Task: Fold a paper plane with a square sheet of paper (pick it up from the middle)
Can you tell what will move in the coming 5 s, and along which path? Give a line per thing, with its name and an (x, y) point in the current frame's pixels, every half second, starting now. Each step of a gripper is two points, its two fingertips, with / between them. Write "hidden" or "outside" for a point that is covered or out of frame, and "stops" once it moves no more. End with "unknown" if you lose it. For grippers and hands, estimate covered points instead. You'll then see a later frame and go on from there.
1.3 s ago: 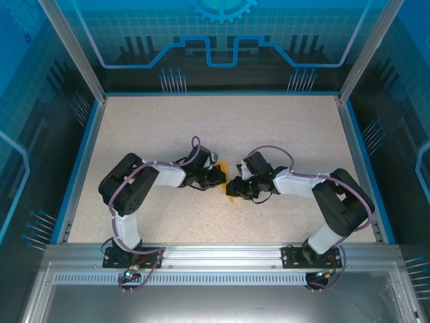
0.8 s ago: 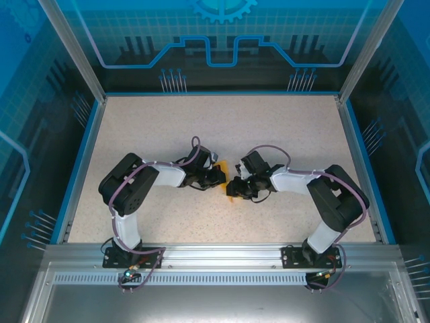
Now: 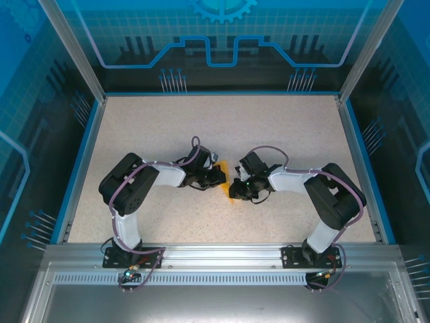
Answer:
robot's right gripper: (230, 197)/(233, 197) (233, 197)/(235, 198) (223, 189)/(224, 189) (226, 195)/(227, 195) (227, 196)/(228, 196) (229, 201)/(230, 201) (231, 202)/(232, 203) (228, 195)/(229, 195) (227, 197)/(229, 197) (228, 196)/(229, 196) (226, 193)/(227, 193)

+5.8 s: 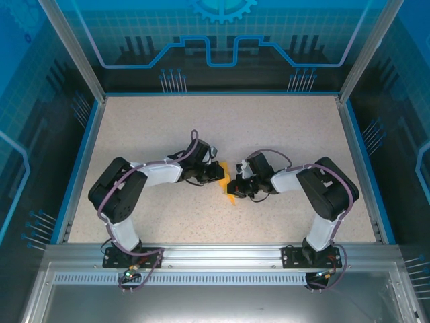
robot's left gripper: (222, 177)/(224, 177) (219, 178)/(221, 177) (217, 175)/(218, 174) (209, 167)/(210, 166) (205, 158)/(207, 157) (222, 167)/(224, 167) (220, 174)/(221, 173) stops
robot's right gripper: (227, 193)/(227, 193) (227, 193)/(227, 193) (227, 193)/(227, 193) (227, 193)/(227, 193) (227, 193)/(227, 193) (226, 193)/(226, 193) (222, 187)/(223, 187) (222, 188)/(223, 189) (226, 197)/(227, 198) (229, 200)/(231, 200) (232, 204)/(233, 205)

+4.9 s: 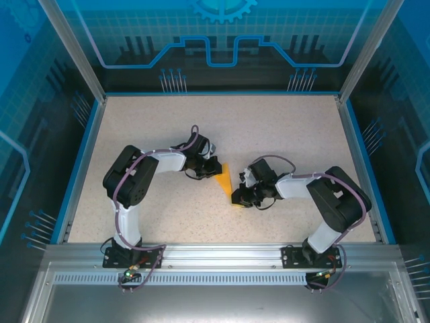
robot's left gripper: (220, 174)/(221, 174) (220, 174)/(221, 174) (220, 174)/(221, 174) (218, 173)/(222, 172) (220, 171)/(223, 170) (218, 175)/(220, 174) (214, 171)/(216, 170) (207, 163)/(210, 161) (215, 160)/(218, 159) (220, 176)/(222, 175) (220, 177)/(222, 176)
robot's right gripper: (231, 203)/(232, 204) (233, 204)/(234, 205) (221, 185)/(223, 185) (224, 191)/(224, 191) (224, 190)/(224, 191) (224, 191)/(224, 191) (224, 191)/(224, 191) (223, 191)/(224, 191) (223, 191)/(224, 191) (223, 191)/(224, 192) (220, 194)/(221, 195)

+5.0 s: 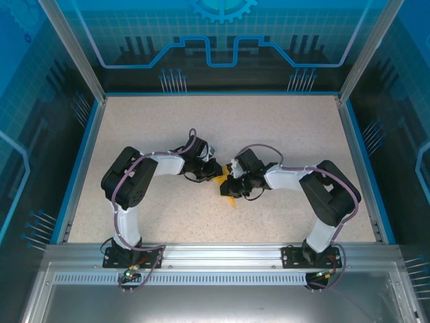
robot's left gripper: (220, 177)/(222, 176) (220, 177)/(222, 176) (220, 177)/(222, 176) (219, 175)/(224, 173) (216, 168)/(229, 167) (211, 176)/(226, 174) (213, 175)/(228, 173) (212, 177)/(227, 175) (212, 179)/(223, 177) (210, 180)/(215, 180) (204, 182)/(206, 181)
robot's right gripper: (220, 194)/(222, 195) (226, 202)/(228, 202) (233, 207)/(235, 208) (241, 200)/(245, 201) (248, 192)/(255, 194) (247, 191)/(255, 194) (245, 192)/(253, 194) (244, 193)/(252, 195) (244, 192)/(251, 195) (237, 191)/(244, 193) (227, 186)/(234, 188)

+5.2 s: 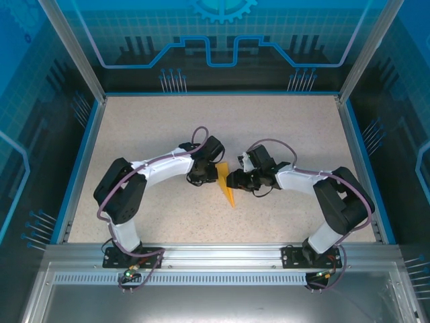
orange folded paper plane: (222, 180) (223, 180) (222, 180) (220, 182) (219, 183) (219, 183) (219, 183) (219, 183) (221, 181) (227, 172) (234, 168)
robot's left gripper: (205, 181)/(210, 180) (213, 172)/(227, 169) (212, 178)/(219, 177) (209, 183)/(210, 183) (210, 183)/(210, 183) (210, 183)/(210, 183) (210, 183)/(210, 182) (210, 182)/(210, 182) (210, 181)/(211, 181) (204, 174)/(212, 172) (191, 177)/(200, 175)
robot's right gripper: (227, 184)/(234, 186) (237, 186)/(244, 188) (237, 185)/(244, 188) (229, 185)/(237, 187) (224, 185)/(232, 187) (221, 187)/(227, 188) (219, 190)/(225, 191) (221, 190)/(226, 190) (223, 191)/(225, 191) (229, 183)/(229, 183) (237, 176)/(237, 176)

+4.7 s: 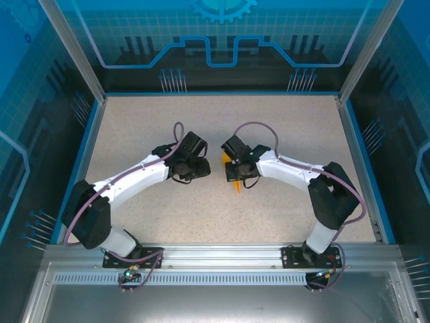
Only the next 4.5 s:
robot's left gripper: (197, 173)/(206, 171) (190, 177)/(199, 174) (190, 177)/(199, 174) (189, 178)/(198, 175) (187, 177)/(197, 175) (186, 176)/(195, 173) (174, 174)/(190, 169) (135, 165)/(158, 154) (122, 164)/(145, 157) (135, 155)/(158, 152)
robot's right gripper: (234, 174)/(235, 174) (238, 177)/(239, 177) (237, 179)/(240, 179) (240, 177)/(242, 177) (239, 177)/(242, 177) (234, 161)/(246, 161) (271, 154)/(298, 158) (288, 157)/(312, 159) (282, 149)/(306, 148) (276, 154)/(298, 150)

